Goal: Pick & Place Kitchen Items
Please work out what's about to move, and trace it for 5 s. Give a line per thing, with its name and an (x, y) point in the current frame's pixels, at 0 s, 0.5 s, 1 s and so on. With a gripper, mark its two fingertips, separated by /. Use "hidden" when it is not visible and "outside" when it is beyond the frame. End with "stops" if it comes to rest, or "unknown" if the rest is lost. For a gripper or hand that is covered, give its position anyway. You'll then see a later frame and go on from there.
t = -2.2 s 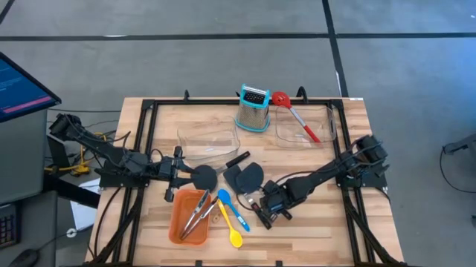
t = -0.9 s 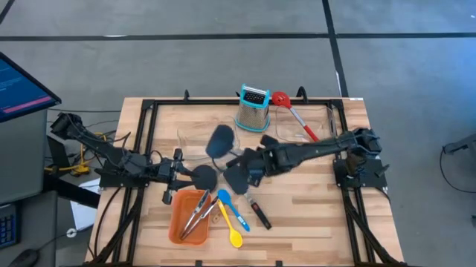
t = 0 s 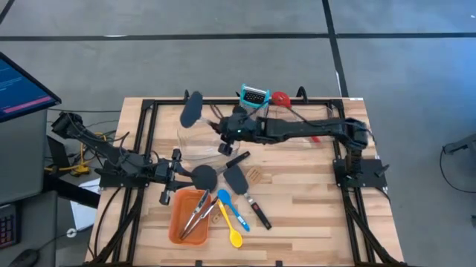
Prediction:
wide black spatula: (208, 121) (204, 127) (202, 133) (202, 139) stops
robot's right gripper: (216, 130)/(218, 126) (214, 135)/(215, 131) (213, 141)/(214, 136) (214, 145)/(217, 132) (226, 137)/(229, 123) (242, 140)/(242, 139) (240, 147)/(240, 147) (257, 159)/(257, 159) (265, 182)/(266, 182) (261, 207)/(262, 207) (258, 209)/(259, 208)

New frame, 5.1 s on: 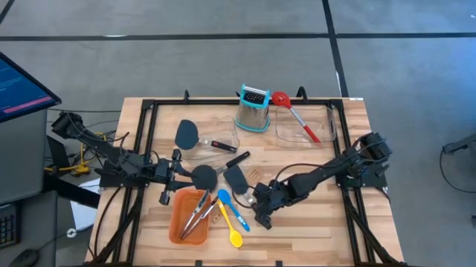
narrow black spatula: (246, 194) (246, 194) (246, 194) (247, 194) (249, 193) (249, 184) (245, 169) (241, 154) (225, 129) (205, 124) (206, 131)
robot's right gripper: (258, 208)/(258, 208) (257, 202)/(259, 200) (253, 205)/(259, 196) (251, 203)/(259, 194) (250, 208)/(257, 200) (254, 204)/(256, 201) (253, 198)/(253, 198) (242, 160)/(242, 160) (222, 133)/(222, 133) (204, 125)/(204, 125) (209, 133)/(209, 133)

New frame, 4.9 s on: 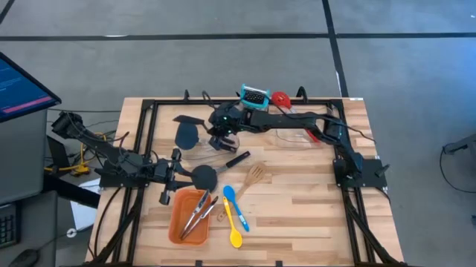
robot's left gripper: (198, 178)/(197, 183) (198, 178)/(197, 183) (198, 178)/(197, 183) (198, 178)/(197, 183) (198, 178)/(197, 184) (198, 179)/(197, 184) (198, 179)/(197, 184) (200, 181)/(199, 186) (207, 178)/(206, 183) (221, 177)/(220, 182) (236, 188)/(235, 193)
robot's right gripper: (207, 132)/(207, 132) (210, 133)/(210, 133) (209, 135)/(210, 132) (218, 137)/(221, 128) (238, 157)/(238, 156) (241, 164)/(241, 164) (251, 168)/(251, 168) (259, 171)/(259, 171) (259, 164)/(259, 164) (260, 159)/(260, 159) (282, 157)/(282, 157)

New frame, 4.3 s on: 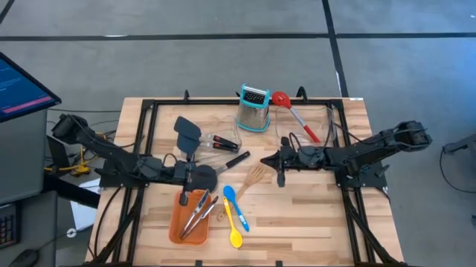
robot's left gripper: (214, 177)/(213, 183) (229, 183)/(229, 188) (246, 197)/(245, 201) (260, 194)/(259, 194) (250, 208)/(249, 208) (246, 215)/(245, 215) (261, 210)/(261, 210) (279, 190)/(279, 190) (282, 173)/(282, 174) (270, 199)/(270, 199) (254, 210)/(254, 210)
robot's right gripper: (260, 161)/(260, 160) (269, 159)/(269, 159) (295, 157)/(294, 157) (298, 156)/(298, 156) (297, 158)/(297, 158) stops

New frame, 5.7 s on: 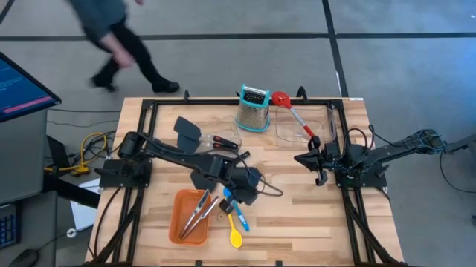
blue spoon: (236, 206) (236, 206) (236, 206) (236, 206) (236, 206) (237, 205) (240, 204) (245, 192) (249, 173) (250, 161) (254, 162)
robot's left gripper: (250, 202)/(250, 202) (247, 214)/(246, 215) (245, 210)/(242, 215) (240, 209)/(237, 213) (238, 205)/(234, 210) (238, 202)/(235, 206) (237, 204)/(237, 204) (243, 194)/(243, 195) (246, 164)/(246, 165) (248, 158)/(248, 159) (252, 162)/(251, 162)

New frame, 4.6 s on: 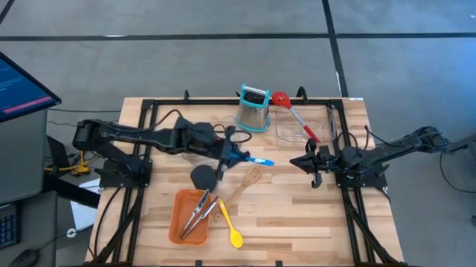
blue spoon: (250, 159) (255, 163) (257, 165) (258, 166) (259, 166) (260, 166) (262, 163) (276, 146) (288, 130) (297, 120) (298, 120)
robot's left gripper: (249, 159)/(249, 159) (254, 163)/(254, 164) (257, 166)/(256, 166) (257, 168)/(256, 169) (258, 167)/(258, 168) (258, 167)/(258, 168) (257, 162)/(256, 165) (240, 154)/(239, 157) (236, 162)/(236, 163) (233, 178)/(233, 178) (231, 185)/(231, 185)
robot's right gripper: (290, 161)/(290, 160) (289, 166)/(289, 166) (274, 173)/(274, 163) (260, 176)/(260, 162) (259, 170)/(259, 167) (259, 170)/(259, 167) (259, 171)/(259, 168) (269, 154)/(270, 152) (286, 128)/(288, 126) (295, 119)/(296, 118) (298, 116)/(299, 116)

